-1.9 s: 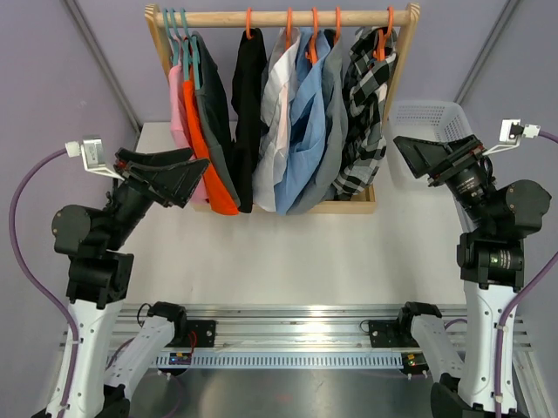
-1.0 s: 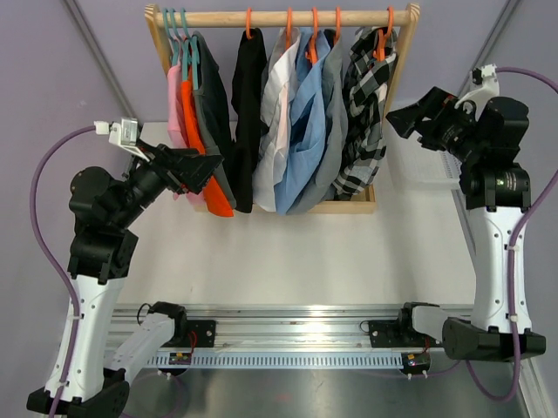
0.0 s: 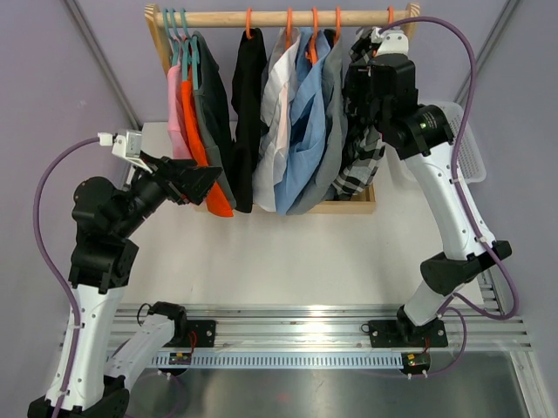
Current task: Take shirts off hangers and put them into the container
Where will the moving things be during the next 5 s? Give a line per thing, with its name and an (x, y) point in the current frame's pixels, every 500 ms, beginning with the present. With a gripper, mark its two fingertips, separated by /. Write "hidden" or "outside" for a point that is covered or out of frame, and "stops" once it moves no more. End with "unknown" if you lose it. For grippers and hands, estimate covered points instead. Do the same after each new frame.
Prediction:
black and white plaid shirt: (364, 118) (365, 119) (370, 129) (382, 151) (394, 189) (390, 225) (383, 242) (369, 226) (355, 209) (344, 192) (343, 194)
orange plastic hanger: (379, 61) (378, 64) (383, 78) (398, 107) (408, 147) (399, 177) (386, 191) (367, 175) (348, 160) (327, 147) (323, 146)
gray shirt: (325, 129) (325, 130) (325, 131) (325, 131) (324, 131) (322, 131) (320, 129) (318, 126) (316, 122) (314, 118) (312, 118)
robot's left gripper: (197, 160)/(221, 166) (198, 162)/(221, 168) (199, 167)/(223, 172) (211, 159)/(231, 169) (305, 160)/(323, 180) (385, 140)/(413, 164) (396, 155)/(416, 171) (401, 167)/(403, 168) (350, 122)/(352, 123) (322, 105)/(324, 106) (319, 104)/(322, 104)
robot's right gripper: (354, 97)/(383, 96) (384, 95)/(385, 95) (386, 82)/(388, 82) (402, 100)/(405, 100) (431, 177)/(434, 177) (415, 211)/(417, 211) (415, 215)/(417, 214) (408, 214)/(431, 209) (404, 211)/(441, 205) (396, 208)/(431, 202) (397, 204)/(397, 204)

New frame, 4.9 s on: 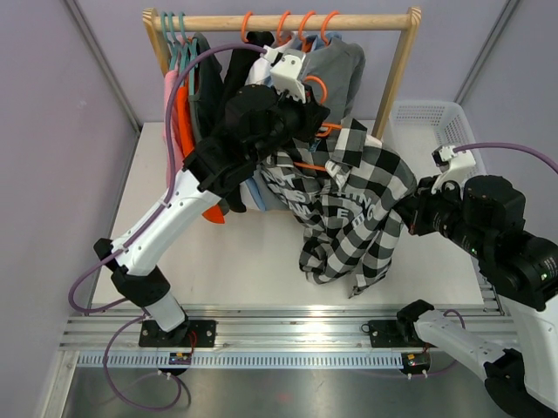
black and white plaid shirt: (342, 195) (349, 186) (338, 193) (331, 226) (332, 239) stops
orange plastic hanger: (326, 148) (300, 127) (275, 116) (325, 173) (360, 231) (374, 215) (382, 203) (388, 200) (413, 190) (410, 177) (386, 147)
robot's left gripper: (323, 107)/(325, 107) (281, 89)/(284, 89) (234, 89)/(237, 88) (306, 127)/(308, 128) (359, 202)/(361, 204) (380, 178)/(382, 180) (387, 164)/(389, 166) (385, 160)/(388, 163) (346, 147)/(374, 176) (298, 165)/(328, 191) (279, 188)/(308, 210)
robot's right gripper: (395, 204)/(395, 204) (430, 194)/(430, 194) (433, 193)/(433, 193) (411, 189)/(451, 194) (450, 173)/(492, 179) (388, 203)/(423, 198) (395, 208)/(409, 206) (394, 212)/(396, 212) (424, 205)/(427, 205) (424, 202)/(426, 203) (390, 169)/(393, 168)

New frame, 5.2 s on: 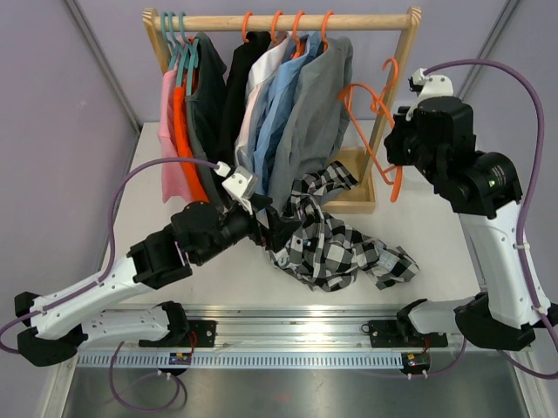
black and white plaid shirt: (332, 240) (332, 240) (332, 240) (332, 240) (332, 241) (332, 242) (338, 246) (369, 241) (429, 185) (467, 106) (475, 48)
orange plastic hanger: (378, 123) (373, 73) (366, 63) (363, 66) (359, 68) (356, 70) (358, 70) (361, 69) stops
robot's left gripper: (272, 200)/(300, 220) (267, 208)/(295, 227) (258, 208)/(286, 226) (257, 207)/(285, 225) (263, 212)/(292, 229) (250, 210)/(279, 226) (246, 214)/(275, 229) (253, 216)/(282, 232) (265, 216)/(293, 233) (259, 212)/(286, 230) (249, 210)/(277, 227)
robot's right gripper: (390, 141)/(392, 141) (386, 91)/(389, 91) (370, 90)/(372, 90) (391, 155)/(431, 160) (314, 244)/(345, 239) (290, 251)/(318, 246) (309, 244)/(309, 244) (365, 232)/(365, 232) (454, 179)/(454, 179) (482, 73)/(482, 73) outside

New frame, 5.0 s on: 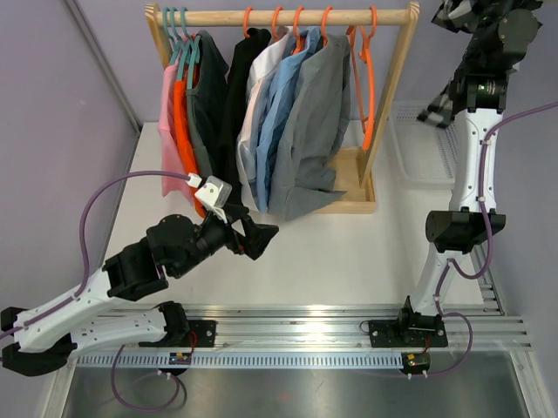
black and white plaid shirt: (475, 44) (454, 81) (433, 119) (430, 136) stops
gray shirt: (310, 133) (310, 133) (310, 133) (310, 133) (310, 133) (310, 133) (310, 133) (310, 133) (311, 134) (313, 137) (331, 141)
orange plastic hanger: (323, 63) (323, 63) (323, 63) (323, 63) (323, 63) (323, 63) (323, 63) (323, 63) (324, 63) (326, 64) (339, 66)
robot's left gripper: (249, 209)/(277, 226) (245, 214)/(273, 230) (241, 218)/(270, 231) (244, 219)/(273, 232) (246, 215)/(275, 229) (246, 213)/(276, 227) (241, 210)/(270, 224) (235, 212)/(264, 226) (230, 215)/(257, 228) (225, 218)/(252, 230) (231, 218)/(258, 230)
robot's right gripper: outside (458, 53)/(458, 53) (441, 118)/(441, 118) (431, 131)/(451, 149) (460, 46)/(492, 62) (346, 118)/(373, 111) (279, 125)/(314, 116) (282, 111)/(315, 109) (291, 102)/(320, 102) (305, 111)/(326, 111) (364, 106)/(382, 109)

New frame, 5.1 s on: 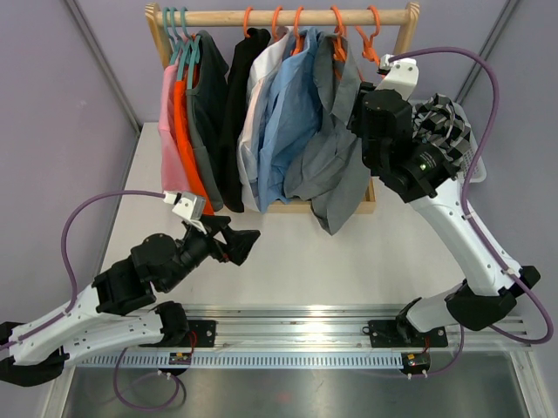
gray shirt: (334, 142) (328, 142) (326, 142) (328, 145) (344, 161) (360, 177) (356, 205) (355, 207) (355, 208) (354, 206) (353, 194)
orange plastic hanger: (341, 66) (337, 66) (336, 65) (339, 70) (352, 103) (365, 136) (347, 178) (344, 183) (344, 184) (344, 182) (348, 166)
robot's left gripper: (231, 218)/(258, 231) (230, 218)/(258, 230) (233, 219)/(262, 231) (230, 218)/(258, 230) (235, 218)/(264, 230) (256, 191)/(286, 208) (319, 162)/(348, 184) (334, 155)/(357, 169) (340, 155)/(361, 166) (351, 161)/(352, 161) (353, 136)/(354, 136)
robot's right gripper: (361, 107)/(378, 110) (340, 113)/(354, 112) (348, 103)/(356, 102) (348, 104)/(351, 104) (364, 99)/(367, 99) (393, 159)/(396, 158) (377, 211)/(379, 210) (374, 215)/(376, 214) (372, 216)/(374, 215) (371, 218)/(373, 217) (363, 219)/(384, 208)

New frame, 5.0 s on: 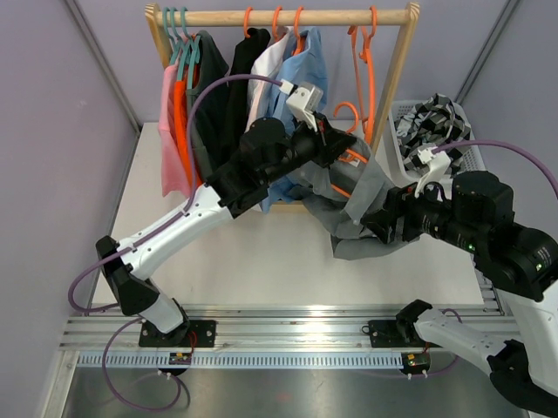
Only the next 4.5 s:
gray shirt: (353, 195) (351, 172) (347, 171) (341, 169) (346, 176) (356, 207) (368, 244) (370, 251) (338, 260) (336, 265)
orange plastic hanger: (348, 167) (345, 137) (321, 124) (296, 115) (291, 120) (314, 167) (343, 227) (335, 228) (332, 218) (332, 219)
robot's left gripper: (353, 136)/(354, 136) (350, 98)/(351, 98) (337, 96)/(338, 96) (277, 71)/(278, 71) (264, 74)/(265, 74) (290, 106)/(290, 106) (349, 193)/(349, 193) (351, 200)/(351, 200) (328, 183)/(328, 183) (332, 189)/(332, 189)
robot's right gripper: (363, 219)/(384, 208) (380, 218)/(394, 210) (388, 209)/(390, 208) (417, 199)/(417, 199) (461, 193)/(461, 193) (451, 197)/(451, 197) (418, 198)/(418, 198) (405, 199)/(418, 199) (365, 210)/(394, 198) (340, 218)/(360, 206)

